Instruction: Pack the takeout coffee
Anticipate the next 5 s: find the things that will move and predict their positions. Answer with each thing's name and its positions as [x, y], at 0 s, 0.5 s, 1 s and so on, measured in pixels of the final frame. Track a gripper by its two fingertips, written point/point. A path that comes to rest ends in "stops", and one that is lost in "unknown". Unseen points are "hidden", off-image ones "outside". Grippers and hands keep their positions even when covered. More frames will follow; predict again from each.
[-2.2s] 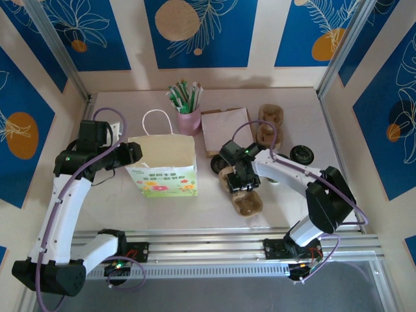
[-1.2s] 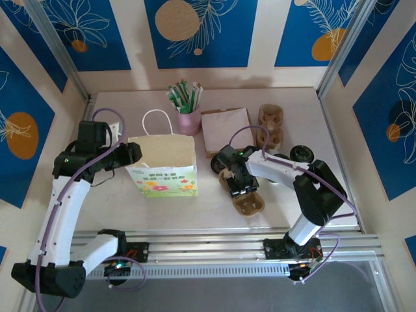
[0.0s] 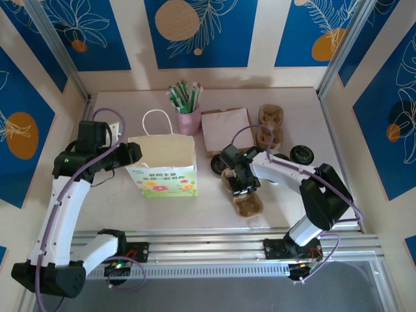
floral paper bag: [163, 165] [163, 165] [163, 165] [163, 165] [163, 165] [166, 165] [169, 166] [172, 166] [179, 168] [185, 171] [193, 173]
brown pulp cup carrier: [242, 192] [238, 177] [235, 162] [231, 146] [195, 136] [187, 142] [178, 148] [170, 153] [177, 157] [184, 161] [191, 164]
robot's left gripper: [129, 155]/[139, 152] [126, 151]/[137, 148] [121, 145]/[135, 142] [116, 144]/[130, 142] [110, 146]/[125, 144] [109, 151]/[124, 149] [100, 154]/[115, 151] [101, 155]/[115, 152] [105, 154]/[119, 151] [108, 154]/[122, 151] [109, 154]/[122, 151]
robot's right gripper: [239, 193]/[246, 190] [241, 185]/[248, 183] [242, 165]/[249, 163] [229, 150]/[237, 145] [194, 141]/[200, 134] [171, 133]/[175, 126] [162, 141]/[165, 134] [168, 156]/[170, 150] [179, 157]/[181, 151] [184, 162]/[186, 156] [190, 167]/[192, 162]

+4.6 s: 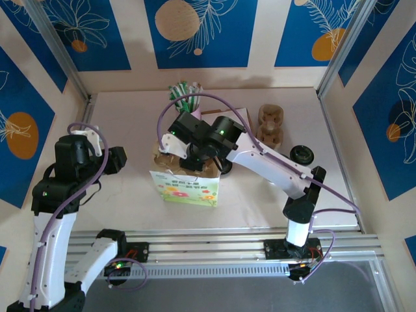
floral paper bag: [187, 172] [194, 173] [199, 175] [204, 177] [210, 180] [212, 181] [211, 181] [213, 183] [214, 184] [213, 183] [211, 181]
brown pulp cup carrier: [186, 161] [193, 164] [198, 166] [203, 169] [209, 173] [211, 177] [211, 175] [212, 179] [214, 181] [213, 185] hidden
robot's right gripper: [186, 163]/[187, 157] [193, 167]/[194, 162] [199, 166]/[201, 161] [201, 166]/[204, 162] [210, 176]/[213, 171] [213, 180]/[216, 176] [211, 178]/[214, 174] [212, 185]/[215, 182] [215, 190]/[218, 187] [213, 193]/[216, 190] [212, 195]/[215, 192]

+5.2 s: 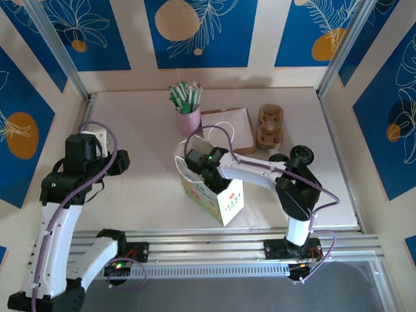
floral paper bag: [211, 181] [211, 181] [211, 181] [213, 181] [214, 180] [214, 180] [214, 180] [213, 179] [213, 177] [210, 169] [202, 170]
robot's left gripper: [110, 158]/[125, 156] [110, 159]/[124, 157] [109, 160]/[124, 157] [109, 160]/[124, 158] [108, 160]/[124, 157] [126, 143]/[142, 142] [169, 140]/[183, 149] [184, 137]/[197, 149] [187, 139]/[193, 144] [179, 143]/[180, 144] [165, 155]/[169, 157]
robot's right gripper: [212, 196]/[215, 193] [212, 197]/[215, 195] [212, 194]/[216, 190] [210, 194]/[220, 185] [202, 179]/[218, 166] [207, 165]/[227, 150] [244, 155]/[267, 146] [254, 166]/[277, 159] [255, 171]/[277, 164] [263, 174]/[290, 171] [270, 166]/[297, 169]

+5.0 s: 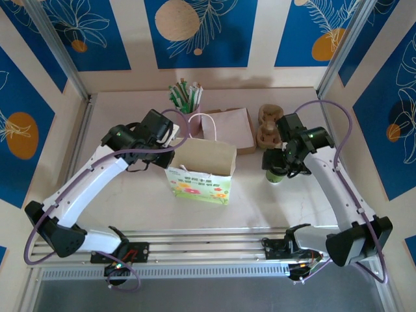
floral paper bag: [202, 170] [202, 169] [202, 169] [201, 169] [201, 169] [201, 169] [200, 169] [199, 170] [196, 170] [193, 171] [192, 172]
green coffee cup with black lid: [278, 169] [278, 169] [278, 169] [278, 169] [278, 169] [278, 169] [275, 168] [269, 170] [260, 175] [255, 174] [251, 163]
robot's left gripper: [165, 155]/[169, 157] [164, 156]/[169, 158] [163, 155]/[169, 158] [164, 155]/[170, 158] [164, 155]/[170, 158] [165, 155]/[171, 158] [164, 154]/[170, 157] [163, 155]/[169, 158] [161, 158]/[167, 161] [159, 159]/[165, 162] [162, 141]/[174, 148]
robot's right gripper: [270, 166]/[297, 169] [271, 167]/[296, 172] [269, 165]/[294, 171] [268, 164]/[293, 171] [267, 166]/[292, 172] [268, 168]/[291, 172] [268, 167]/[289, 171] [261, 171]/[282, 172] [251, 179]/[271, 176] [250, 179]/[270, 173] [247, 170]/[267, 160]

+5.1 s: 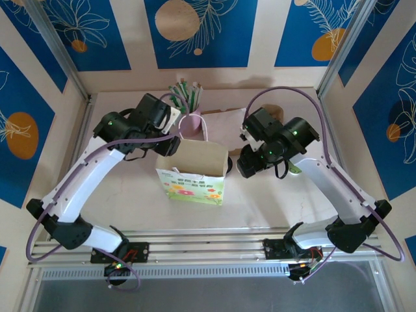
green coffee cup with black lid: [250, 161] [242, 155] [231, 147] [217, 152] [208, 158] [205, 162] [205, 165] [206, 166] [205, 169] [206, 171] [205, 173]
robot's left gripper: [161, 137]/[174, 144] [140, 126]/[157, 132] [127, 135]/[144, 140] [123, 140]/[140, 145] [122, 144]/[139, 150] [123, 147]/[139, 153] [124, 149]/[141, 154] [127, 152]/[143, 158] [129, 154]/[145, 159] [132, 154]/[147, 160] [134, 155]/[149, 161]
robot's right gripper: [247, 169]/[267, 158] [244, 166]/[263, 151] [234, 159]/[253, 142] [218, 166]/[234, 147] [210, 170]/[224, 152] [207, 173]/[220, 155] [206, 175]/[218, 157] [206, 174]/[218, 157] [207, 177]/[218, 160] [208, 180]/[219, 163] [207, 181]/[218, 165]

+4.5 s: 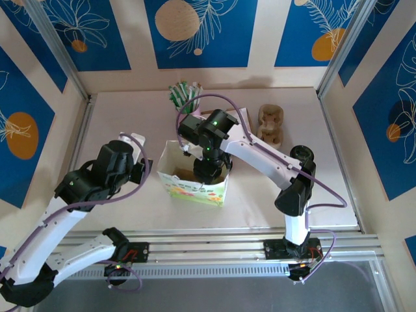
green coffee cup with black lid: [206, 171] [205, 173] [204, 174] [202, 176] [202, 177] [201, 177] [201, 177] [203, 176] [206, 177] [209, 180] [211, 181]
robot's right gripper: [208, 180]/[219, 163] [207, 181]/[218, 165] [206, 183]/[216, 167] [204, 186]/[214, 170] [203, 187]/[213, 171] [203, 187]/[213, 172] [202, 187]/[213, 172] [204, 187]/[215, 171] [208, 188]/[219, 172] [212, 187]/[223, 173] [213, 189]/[224, 175]

